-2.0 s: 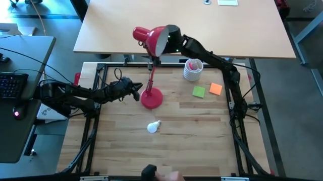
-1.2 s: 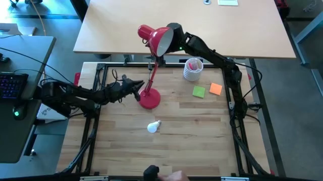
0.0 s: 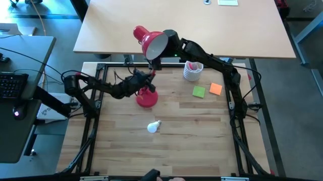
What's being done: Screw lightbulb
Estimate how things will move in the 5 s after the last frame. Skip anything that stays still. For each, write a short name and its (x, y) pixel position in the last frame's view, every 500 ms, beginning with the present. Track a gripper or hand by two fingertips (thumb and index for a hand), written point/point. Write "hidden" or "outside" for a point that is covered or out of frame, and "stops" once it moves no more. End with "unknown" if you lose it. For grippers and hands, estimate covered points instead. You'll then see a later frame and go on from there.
red desk lamp: (149, 65) (148, 65) (148, 65) (150, 60) (152, 59) stops
human hand: (167, 180)/(158, 177) (169, 180)/(164, 173) (170, 178)/(168, 167) (170, 174)/(164, 163) (175, 172)/(170, 161) (181, 173)/(177, 162) (187, 177)/(187, 170) outside outside outside outside
robot's right gripper: (145, 59)/(145, 48) (146, 54)/(148, 44) (148, 52)/(151, 42) (150, 53)/(150, 43) (150, 55)/(152, 45) (156, 53)/(158, 44) (163, 56)/(165, 47) (176, 55)/(178, 47) (194, 43)/(198, 35) (192, 73)/(195, 64) (170, 65)/(175, 56)

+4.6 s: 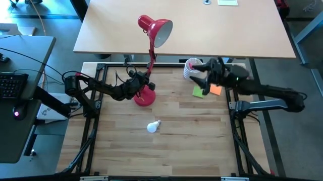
red desk lamp: (152, 58) (153, 59) (154, 59) (154, 60) (152, 62) (150, 64) (147, 67) (145, 70) (143, 74) (142, 77) (141, 76)
robot's right gripper: (190, 76)/(192, 66) (165, 62)/(170, 52) (151, 51)/(156, 41) (150, 47)/(153, 42) (148, 51)/(150, 48) (144, 58)/(146, 54) (142, 64)/(144, 59) (141, 70)/(142, 64) (139, 75)/(140, 67) (144, 70)/(146, 61) (151, 67)/(152, 58)

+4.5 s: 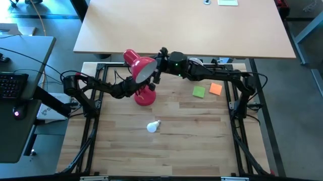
red desk lamp: (142, 77) (141, 76) (141, 75) (140, 76) (139, 79) (139, 82) stops
robot's left gripper: (150, 73)/(151, 74) (150, 73)/(151, 74) (150, 73)/(151, 74) (150, 73)/(151, 74) (150, 73)/(151, 74) (150, 73)/(151, 74) (147, 72)/(151, 75) (142, 73)/(147, 78) (140, 74)/(144, 78) (140, 76)/(144, 81) (133, 78)/(136, 83)
robot's right gripper: (144, 70)/(146, 61) (151, 67)/(152, 58) (148, 53)/(150, 49) (144, 59)/(145, 55) (141, 68)/(142, 64) (144, 61)/(145, 57) (150, 63)/(151, 59) (150, 62)/(152, 58) (147, 62)/(148, 58) (144, 64)/(145, 60) (144, 60)/(145, 55)

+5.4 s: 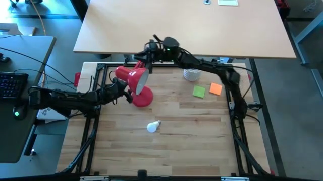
red desk lamp: (137, 83) (141, 84) (145, 85) (148, 85) stops
robot's left gripper: (132, 83)/(135, 87) (134, 84)/(138, 88) (141, 84)/(145, 88) (143, 85)/(146, 89) (140, 84)/(143, 88) (138, 84)/(141, 88) (141, 73)/(145, 77) (150, 72)/(152, 76) (156, 80)/(156, 84) (147, 80)/(149, 85) (145, 108)/(145, 112)
robot's right gripper: (135, 56)/(135, 54) (132, 63)/(132, 62) (134, 71)/(134, 70) (134, 67)/(135, 66) (151, 51)/(151, 50) (171, 73)/(171, 73) (172, 80)/(172, 80) (164, 82)/(165, 80) (164, 84)/(164, 82) (166, 90)/(167, 88) (169, 114)/(169, 111)

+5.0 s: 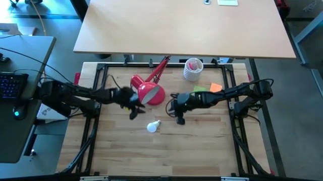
white lightbulb: (153, 127) (153, 127) (161, 129) (168, 129) (173, 124) (177, 120) (176, 119) (174, 119) (175, 120) (179, 119) (179, 118)
robot's left gripper: (145, 108)/(145, 112) (142, 121)/(143, 126) (156, 132)/(157, 137) (155, 130)/(156, 135) (162, 117)/(163, 123) (169, 113)/(169, 119) (169, 114)/(169, 120) (169, 115)/(169, 121) (167, 117)/(167, 122) (153, 118)/(154, 123) (143, 100)/(145, 104)
robot's right gripper: (169, 114)/(169, 111) (177, 126)/(177, 123) (193, 126)/(193, 123) (185, 133)/(185, 131) (181, 134)/(182, 127) (178, 124)/(180, 115) (178, 123)/(179, 114) (175, 125)/(176, 116) (174, 125)/(175, 117) (181, 124)/(182, 117) (181, 124)/(182, 116)

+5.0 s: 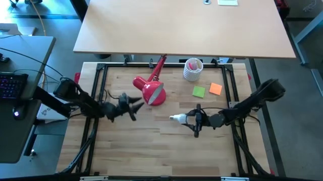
white lightbulb: (179, 118) (181, 104) (180, 97) stops
robot's left gripper: (142, 98)/(145, 103) (140, 83)/(142, 90) (133, 80)/(136, 88) (134, 75)/(135, 84) (142, 80)/(138, 91) (147, 80)/(143, 91) (150, 82)/(147, 90) (154, 88)/(153, 92) (150, 86)/(148, 90) (151, 81)/(150, 86) (146, 82)/(143, 87)
robot's right gripper: (181, 123)/(182, 115) (184, 109)/(185, 102) (182, 100)/(183, 93) stops

